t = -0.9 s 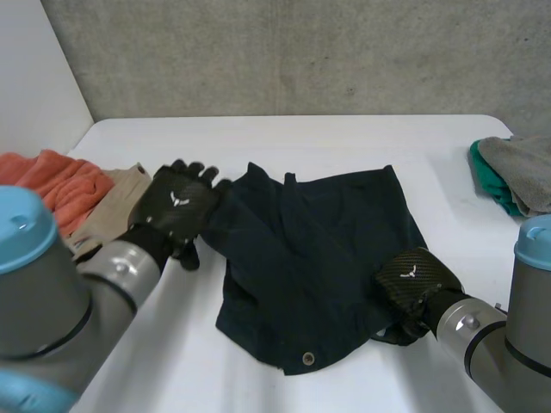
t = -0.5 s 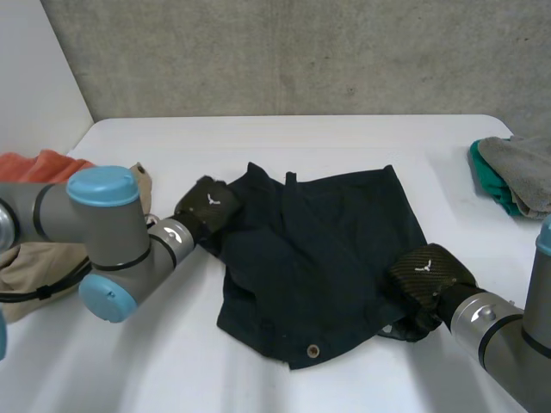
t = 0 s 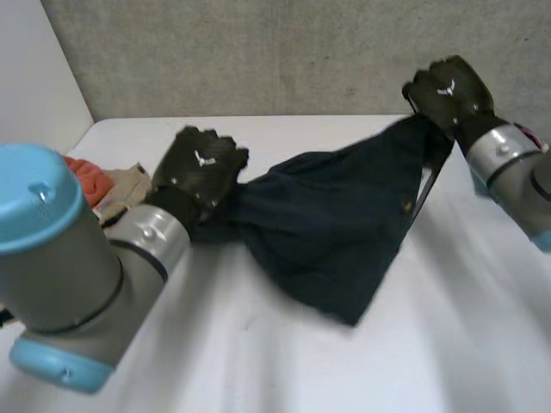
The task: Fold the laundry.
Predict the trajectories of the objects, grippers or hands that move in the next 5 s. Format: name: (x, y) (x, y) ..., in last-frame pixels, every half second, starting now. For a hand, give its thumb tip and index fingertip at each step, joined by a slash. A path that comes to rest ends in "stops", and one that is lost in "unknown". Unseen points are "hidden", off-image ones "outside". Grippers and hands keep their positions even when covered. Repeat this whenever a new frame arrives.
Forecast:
dark shorts: (331, 215) (326, 231) (320, 248) (320, 248) (322, 244) (320, 239) (312, 222) (276, 147) (258, 73) (238, 132) (262, 212)
left robot hand: (220, 206)/(241, 168) (186, 267)/(209, 203) (152, 328)/(176, 237) (178, 319)/(201, 258) (185, 306)/(207, 262) (159, 280)/(179, 212) (158, 279)/(176, 233) (76, 148)/(96, 116) outside (114, 165)/(127, 131) (151, 279)/(161, 231)
right robot hand: (426, 125)/(410, 102) (455, 170)/(429, 120) (483, 216)/(448, 138) (409, 338)/(379, 267) (383, 329)/(362, 289) (396, 291)/(373, 257) (398, 253)/(375, 220) (415, 120)/(394, 96) outside (382, 125)/(359, 99) (384, 272)/(356, 215)

